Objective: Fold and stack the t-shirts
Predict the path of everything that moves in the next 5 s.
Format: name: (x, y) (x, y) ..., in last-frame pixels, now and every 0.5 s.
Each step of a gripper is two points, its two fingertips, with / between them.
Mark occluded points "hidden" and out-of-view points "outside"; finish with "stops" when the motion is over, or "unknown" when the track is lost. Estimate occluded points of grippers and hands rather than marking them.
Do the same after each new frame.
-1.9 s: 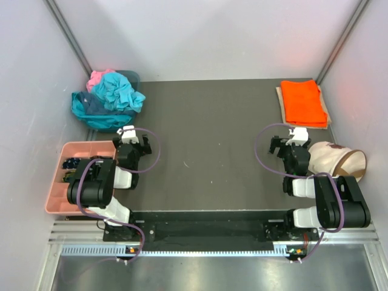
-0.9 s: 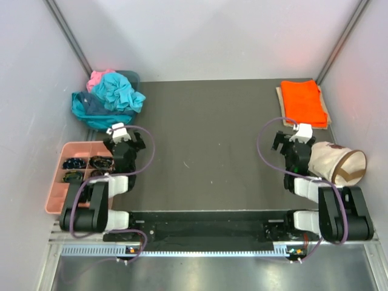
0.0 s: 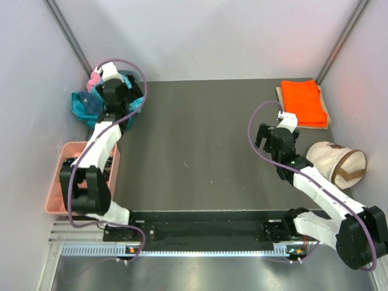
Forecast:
turquoise t-shirt: (118, 92) (118, 92) (118, 92) (131, 83) (145, 73) (172, 77) (217, 99) (240, 114) (222, 120) (203, 126) (202, 126)
robot's left gripper: (116, 95)/(136, 87) (118, 93)/(139, 90) (119, 98)/(138, 97) (123, 96)/(123, 96) (124, 59)/(124, 59) (156, 34)/(156, 34) (215, 56)/(215, 57) (247, 76)/(247, 76) (189, 105)/(189, 105) (187, 106)/(187, 106) (183, 107)/(183, 107)
robot's right gripper: (260, 136)/(281, 140) (261, 140)/(283, 145) (259, 141)/(280, 146) (259, 141)/(280, 147) (258, 142)/(279, 148) (258, 142)/(279, 148) (263, 140)/(284, 147) (267, 141)/(288, 150) (266, 143)/(287, 151) (249, 136)/(269, 140) (237, 124)/(252, 126)

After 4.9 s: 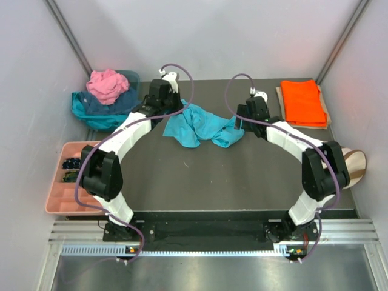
turquoise t-shirt: (202, 126) (202, 127) (202, 127) (202, 127) (202, 126) (210, 114) (216, 111) (217, 125) (219, 153) stops
robot's left gripper: (182, 107)/(183, 107) (183, 108)/(183, 109) (181, 109)/(182, 109) (180, 110)/(180, 110) (177, 109)/(177, 109) (173, 103)/(173, 103) (160, 94)/(160, 94) (156, 106)/(157, 106) (166, 118)/(184, 117) (158, 107)/(178, 105) (166, 142)/(184, 139)
robot's right gripper: (238, 124)/(253, 126) (239, 121)/(253, 123) (235, 119)/(249, 120) (236, 124)/(245, 124) (241, 123)/(241, 123) (261, 91)/(261, 91) (283, 92)/(283, 92) (292, 111)/(292, 111) (258, 134)/(275, 139) (257, 127)/(276, 133) (254, 145)/(273, 150)

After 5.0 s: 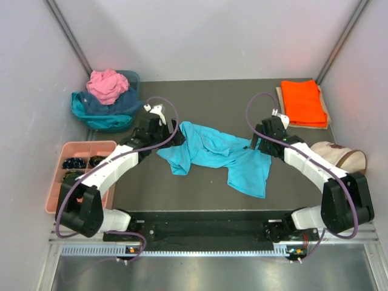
turquoise t-shirt: (219, 155) (219, 155) (219, 155) (219, 155) (219, 155) (219, 155) (220, 155) (221, 154) (227, 153) (223, 149) (212, 149)
robot's left gripper: (166, 142)/(185, 139) (170, 142)/(188, 139) (171, 143)/(189, 140) (174, 142)/(192, 140) (174, 140)/(192, 139) (173, 142)/(191, 140) (164, 163)/(182, 157) (175, 157)/(177, 156) (177, 125)/(177, 124) (162, 117)/(164, 117) (152, 114)/(156, 113)
robot's right gripper: (254, 145)/(273, 151) (251, 169)/(268, 174) (256, 186)/(271, 193) (261, 192)/(275, 199) (261, 190)/(271, 194) (261, 189)/(261, 189) (259, 188)/(259, 188) (260, 188)/(260, 188) (264, 188)/(264, 188) (270, 184)/(270, 184) (274, 185)/(274, 185)

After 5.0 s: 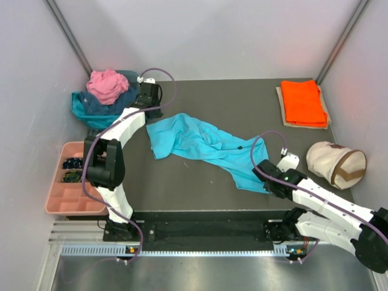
turquoise t-shirt: (212, 149) (212, 149) (212, 149) (212, 149) (212, 149) (212, 149) (212, 149) (212, 148) (209, 146) (204, 141) (196, 131)
robot's left gripper: (152, 115)/(157, 114) (147, 118)/(161, 116) (147, 130)/(162, 127) (142, 131)/(153, 128) (149, 132)/(149, 132) (141, 131)/(155, 126) (145, 128)/(158, 123) (153, 127)/(161, 123) (157, 127)/(157, 127) (145, 97)/(145, 97) (137, 87)/(137, 87)
robot's right gripper: (274, 185)/(274, 185) (273, 185)/(273, 185) (273, 184)/(273, 184) (272, 183)/(272, 183) (272, 183)/(272, 183) (272, 183)/(272, 183) (272, 183)/(272, 183) (271, 183)/(271, 183) (271, 183)/(271, 183) (273, 173)/(273, 173) (290, 150)/(290, 150)

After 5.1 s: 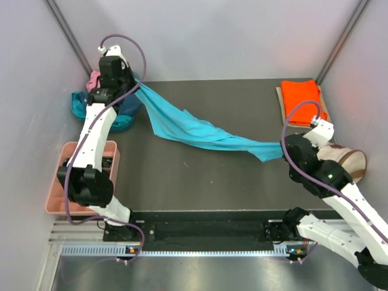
turquoise t-shirt: (194, 128) (194, 124) (201, 128) (199, 117) (194, 99) (201, 125) (203, 131) (204, 130) (199, 118) (194, 144) (206, 147)
robot's left gripper: (135, 83)/(135, 83) (116, 71)/(116, 71) (122, 72)/(122, 72) (139, 53)/(139, 53) (117, 39)/(117, 39) (149, 104)/(149, 104) (156, 113)/(156, 113) (156, 99)/(156, 99) (128, 80)/(128, 80) (127, 78)/(127, 78) (151, 100)/(153, 99)
robot's right gripper: (295, 146)/(295, 146) (315, 135)/(315, 135) (315, 131)/(315, 131) (289, 92)/(289, 92) (295, 53)/(295, 53) (277, 127)/(277, 127) (282, 140)/(282, 140) (288, 134)/(288, 134) (305, 128)/(305, 128) (308, 130)/(308, 130) (289, 139)/(289, 139)

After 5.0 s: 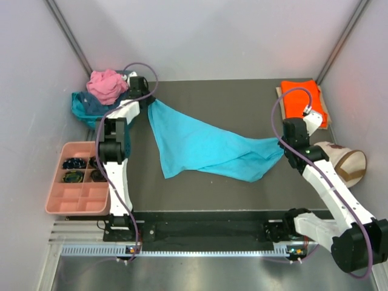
turquoise t-shirt: (206, 147) (206, 148) (206, 148) (206, 148) (206, 148) (206, 148) (206, 148) (209, 147) (212, 136) (208, 128) (214, 138)
robot's left gripper: (151, 100)/(153, 99) (142, 99)/(157, 88) (159, 142)/(177, 136) (159, 171)/(175, 164) (159, 175)/(173, 168) (164, 175)/(171, 172) (168, 171)/(168, 171) (165, 131)/(165, 131) (146, 104)/(146, 104) (135, 75)/(135, 75) (120, 80)/(120, 80)
robot's right gripper: (289, 139)/(289, 139) (284, 141)/(284, 141) (281, 146)/(281, 146) (280, 146)/(280, 146) (279, 146)/(279, 146) (279, 146)/(279, 146) (279, 146)/(279, 146) (280, 146)/(280, 146) (287, 125)/(287, 125) (294, 95)/(294, 95) (327, 101)/(327, 101)

